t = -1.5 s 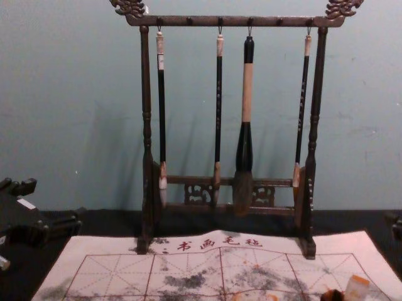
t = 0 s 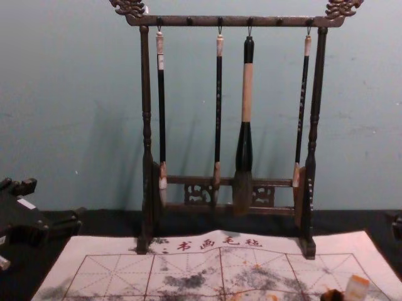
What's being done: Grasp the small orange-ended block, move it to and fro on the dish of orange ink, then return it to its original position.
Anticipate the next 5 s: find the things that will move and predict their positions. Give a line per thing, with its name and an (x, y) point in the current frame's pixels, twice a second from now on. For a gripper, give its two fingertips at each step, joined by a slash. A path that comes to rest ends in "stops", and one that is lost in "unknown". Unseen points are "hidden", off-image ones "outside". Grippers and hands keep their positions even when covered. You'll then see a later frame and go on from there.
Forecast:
robot's right gripper: (391, 215)/outside (384, 193)/outside (367, 233)/outside (357, 290)/(388, 249) (357, 290)/(388, 253) (350, 298)/(380, 265) outside/(375, 271) outside/(374, 272) outside/(374, 272) (351, 295)/(367, 277) (361, 289)/(365, 285)

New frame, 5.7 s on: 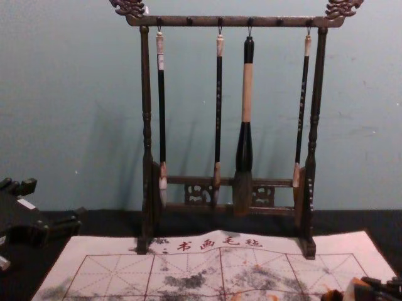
small orange-ended block: (351, 300) (351, 292) (355, 264) (339, 240) (294, 242) (259, 267) (240, 291) (230, 300) (230, 298) (238, 295) (245, 298)
robot's right gripper: (361, 289)/(365, 285) (362, 277)/(365, 273) (375, 242)/(379, 238) (356, 221)/(359, 217) (305, 219)/(308, 215) (264, 249)/(268, 244) (248, 277)/(251, 271) (236, 288)/(239, 282) (234, 282)/(237, 276) (247, 275)/(250, 270) (261, 282)/(264, 277)

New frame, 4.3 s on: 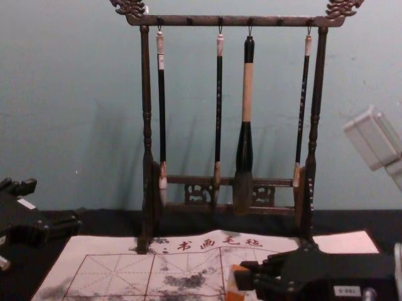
small orange-ended block: (235, 293) (242, 297) (249, 300) (245, 299) (239, 296) (236, 295) (246, 298) (246, 300) (234, 300) (237, 298) (252, 296)
robot's right gripper: (240, 276)/(244, 271) (256, 277)/(260, 272) (258, 292)/(261, 287) (240, 296)/(243, 290) (229, 289)/(233, 284) (245, 277)/(249, 272) (260, 284)/(263, 279) (254, 294)/(257, 288) (237, 293)/(240, 288) (245, 284)/(249, 279) (263, 281)/(267, 276)

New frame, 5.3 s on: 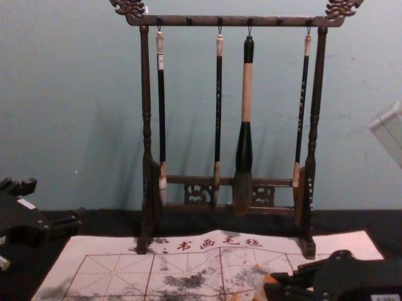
small orange-ended block: (261, 300) (254, 300) (247, 300) (250, 294) (255, 289) (258, 287) (287, 280) (322, 273) (357, 265) (362, 282) (361, 294)
robot's right gripper: (270, 288)/(273, 283) (262, 296)/(265, 290) (253, 292)/(256, 286) (264, 280)/(267, 275) (267, 273)/(270, 268) (267, 275)/(270, 270) (301, 246)/(305, 242) (355, 234)/(359, 230) (374, 249)/(377, 244) (378, 264)/(382, 260) (374, 278)/(378, 274)

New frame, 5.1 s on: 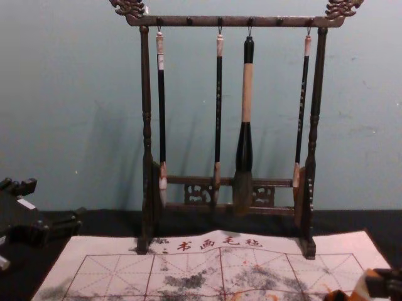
robot's right gripper: (373, 282)/(376, 277) (367, 290)/(371, 285) (362, 291)/(366, 287) (363, 291)/(367, 287) (363, 291)/(367, 286) (359, 294)/(367, 283) outside/(372, 276) outside/(377, 272) (331, 237)/(369, 207) (390, 204)/outside outside

